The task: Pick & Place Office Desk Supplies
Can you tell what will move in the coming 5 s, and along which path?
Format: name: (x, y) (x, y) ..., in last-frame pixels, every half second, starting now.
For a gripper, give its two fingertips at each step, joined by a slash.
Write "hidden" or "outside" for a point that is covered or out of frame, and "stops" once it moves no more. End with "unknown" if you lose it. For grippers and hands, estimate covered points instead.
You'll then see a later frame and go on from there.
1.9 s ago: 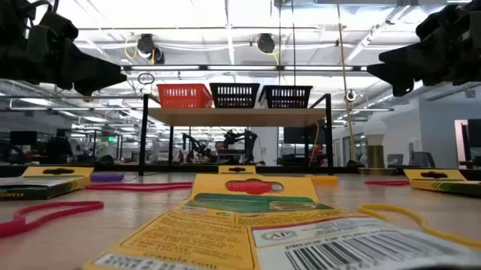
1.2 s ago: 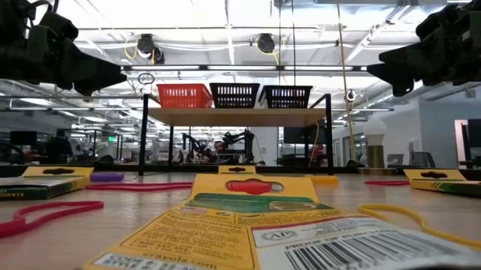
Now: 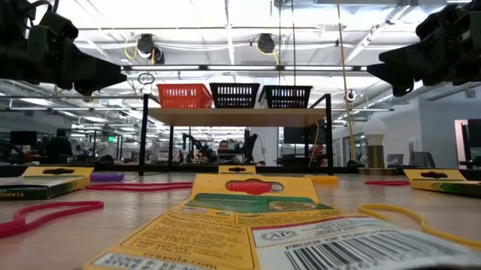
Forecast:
robot's left gripper: (127, 78)/(121, 70) (127, 78)/(121, 70) (128, 72)/(121, 64) (128, 66)/(121, 52) (128, 66)/(124, 53) (129, 70)/(122, 61) (133, 67)/(132, 65) (157, 83)/(154, 77) (195, 116)/(197, 112) (235, 136)/(243, 135) (222, 153)/(233, 152)
robot's right gripper: (379, 69)/(370, 77) (379, 69)/(370, 77) (378, 62)/(369, 73) (376, 38)/(368, 52) (378, 26)/(369, 41) (372, 35)/(367, 47) (363, 61)/(360, 70) (357, 82)/(355, 88) (355, 90)/(353, 97) (356, 89)/(354, 97) (356, 94)/(354, 101)

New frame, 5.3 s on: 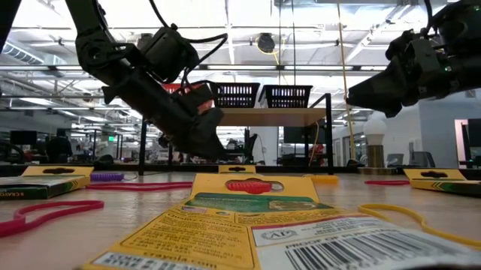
yellow crayon box: (238, 176) (238, 176) (238, 176) (238, 176) (238, 176) (238, 176) (238, 176) (238, 176) (238, 176) (240, 176) (249, 176)
robot's left gripper: (218, 158)/(229, 158) (213, 162)/(223, 163) (217, 165)/(226, 165) (222, 166)/(230, 164) (212, 170)/(221, 171) (214, 168)/(223, 168) (221, 162)/(230, 161) (222, 159)/(231, 158) (222, 160)/(230, 160) (221, 161)/(230, 160) (225, 168)/(233, 167)
robot's right gripper: (356, 98)/(354, 105) (356, 101)/(354, 107) (356, 101)/(354, 107) (356, 101)/(354, 107) (356, 101)/(354, 107) (356, 101)/(354, 108) (356, 109)/(355, 114) stops

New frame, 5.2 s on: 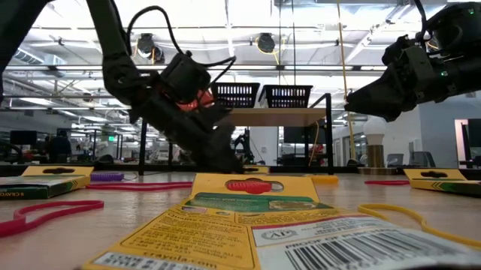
yellow crayon box: (253, 176) (261, 174) (269, 147) (232, 65) (211, 47) (195, 62) (189, 70) (184, 79) (182, 92) (183, 98) (183, 98)
robot's left gripper: (232, 177)/(241, 177) (244, 175)/(247, 174) (263, 130)/(263, 130) (231, 11)/(231, 11) (206, 26)/(206, 26) (194, 43)/(194, 43) (193, 53)/(193, 53) (192, 58)/(193, 58) (197, 45)/(200, 45) (205, 16)/(207, 15) (144, 43)/(137, 35)
robot's right gripper: (355, 105)/(353, 111) (354, 105)/(353, 111) (351, 91)/(349, 99) (348, 70)/(346, 79) (348, 51)/(347, 56) (345, 59)/(346, 63) (344, 63)/(345, 68) (344, 63)/(345, 68) (344, 63)/(345, 68) (344, 63)/(345, 68) (345, 59)/(344, 66)

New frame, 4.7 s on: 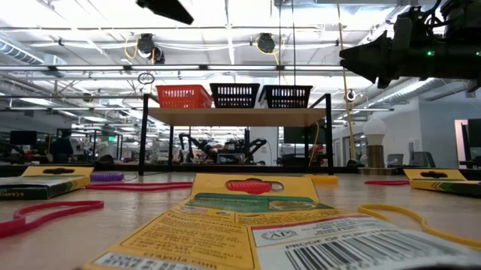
yellow crayon box: (42, 184) (42, 184) (42, 184) (42, 184) (45, 182) (48, 179) (66, 165) (135, 101) (170, 50) (177, 47) (185, 61)
robot's left gripper: (192, 23)/(192, 22) (111, 58)/(101, 50) (87, 127)/(73, 125) (77, 157)/(62, 154) (59, 173)/(42, 171) (58, 171)/(57, 170) (88, 143)/(88, 143) (136, 48)/(136, 48) (175, 11)/(175, 11) (182, 18)/(182, 18) (189, 40)/(189, 40)
robot's right gripper: (344, 62)/(345, 68) (345, 63)/(344, 71) (349, 84)/(347, 93) stops

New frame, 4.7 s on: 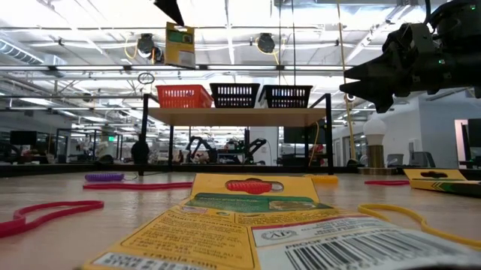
yellow crayon box: (180, 46) (188, 71) (189, 79) (190, 85) (185, 97) (185, 97) (185, 97) (185, 97) (185, 97) hidden hidden
robot's left gripper: (184, 26)/(184, 26) (194, 52)/(194, 52) (194, 67)/(194, 67) (195, 67)/(195, 67) (195, 67)/(195, 68) (200, 60)/(199, 63) (216, 36)/(211, 32) (226, 65)/(220, 58) (236, 110)/(228, 99) (230, 151)/(220, 137) (227, 162)/(215, 145)
robot's right gripper: (351, 83)/(348, 93) (351, 84)/(347, 93) (351, 85)/(348, 95) (351, 85)/(348, 95) (351, 85)/(348, 95) (351, 85)/(348, 95) (351, 87)/(348, 94) (355, 74)/(349, 84) stops

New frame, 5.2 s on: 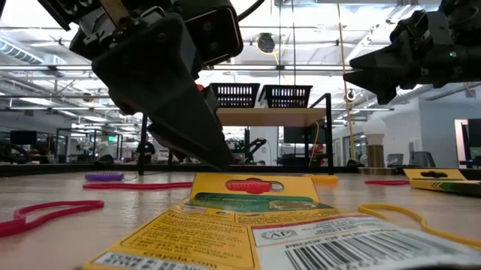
yellow crayon box: (266, 231) (266, 231) (266, 231) (300, 214) (334, 197) (260, 97) (200, 22) (192, 43) (186, 64) (185, 76) (186, 76)
robot's left gripper: (226, 162)/(215, 145) (224, 202)/(215, 191) (237, 185)/(228, 170) (229, 189)/(223, 183) (281, 114)/(281, 114) outside outside (184, 6)/(184, 6) (191, 48)/(191, 48) (191, 55)/(191, 55) (189, 57)/(189, 57)
robot's right gripper: (355, 75)/(350, 84) (355, 75)/(350, 85) (355, 75)/(350, 84) (355, 75)/(350, 84) (355, 75)/(350, 85) (355, 75)/(350, 85) (353, 77)/(349, 86) (353, 77)/(349, 86) (353, 80)/(350, 89) (352, 84)/(350, 93) (352, 84)/(349, 93)

